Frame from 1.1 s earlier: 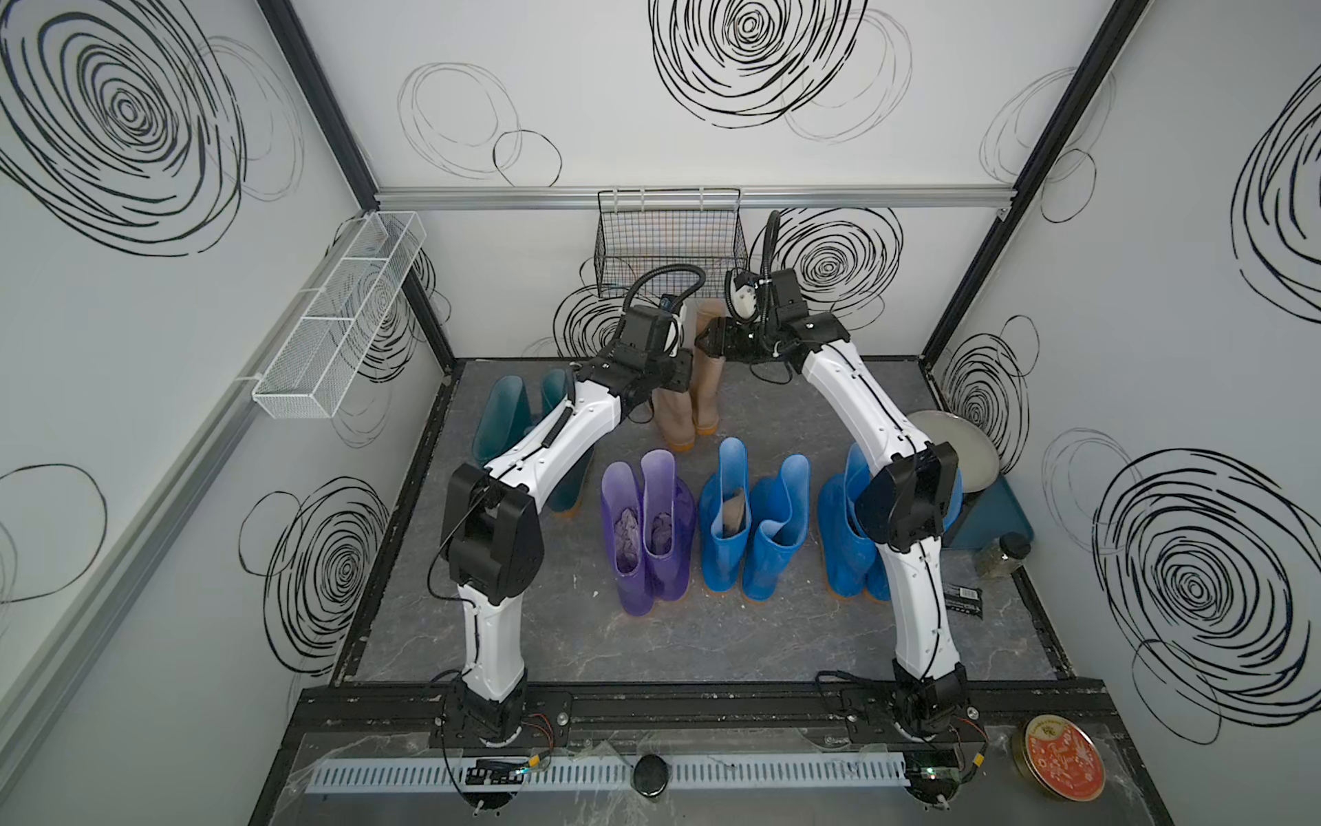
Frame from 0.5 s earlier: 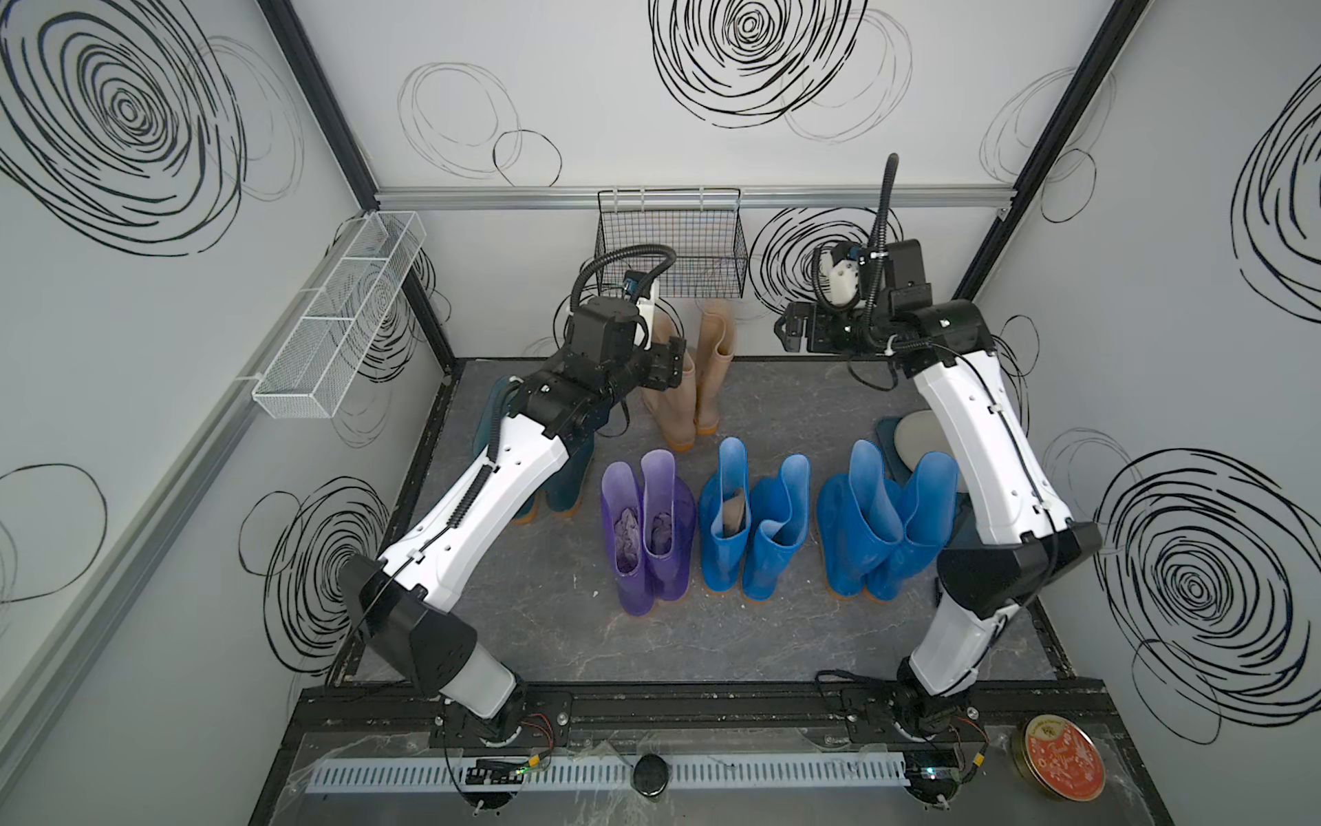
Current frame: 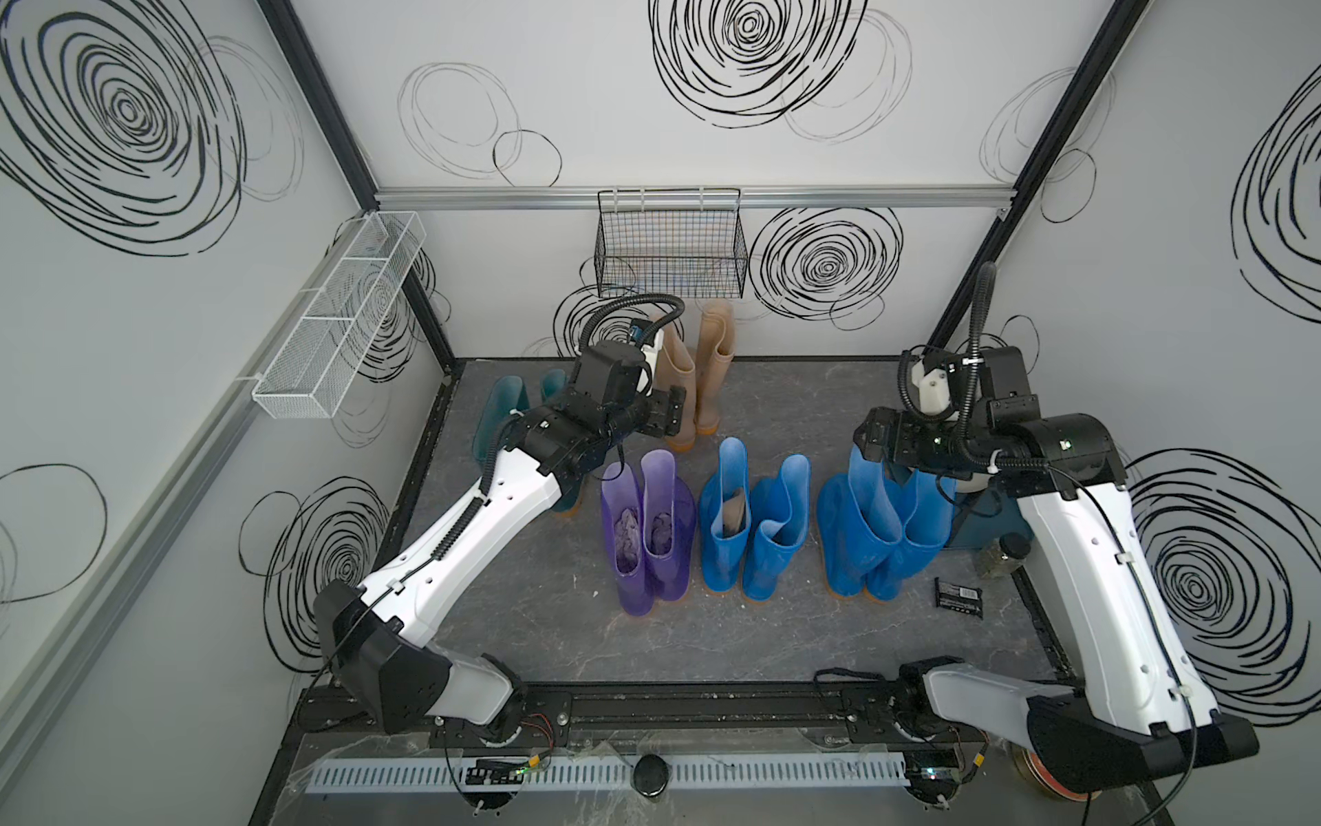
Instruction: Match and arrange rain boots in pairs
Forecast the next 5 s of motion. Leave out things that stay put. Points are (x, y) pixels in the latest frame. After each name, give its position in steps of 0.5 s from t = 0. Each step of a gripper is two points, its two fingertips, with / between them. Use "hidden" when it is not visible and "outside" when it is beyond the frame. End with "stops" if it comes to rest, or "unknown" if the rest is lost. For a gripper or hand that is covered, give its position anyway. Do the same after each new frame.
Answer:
blue rain boot: (855, 522) (849, 519) (852, 520) (852, 520) (837, 486) (819, 443) (812, 415) stops
blue rain boot: (910, 527) (900, 534) (906, 531) (903, 531) (881, 505) (860, 449) (853, 408) (854, 399) stops
robot's left gripper: (637, 383)/(683, 394) (629, 387)/(676, 398) (629, 388)/(676, 400) (629, 393)/(675, 405) (590, 398)/(638, 404) (559, 398)/(609, 400) (520, 399)/(571, 396) (487, 431)/(540, 424) (485, 504)/(538, 496) (487, 518)/(544, 511) (504, 495)/(558, 492)
robot's right gripper: (855, 436)/(916, 449) (860, 466)/(913, 482) (861, 464)/(924, 482) (866, 487)/(907, 496) (866, 455)/(869, 455) (852, 399)/(855, 398) (837, 366)/(839, 366) (819, 340)/(856, 340) (842, 388)/(896, 387) (848, 502)/(899, 508) (846, 481)/(895, 485)

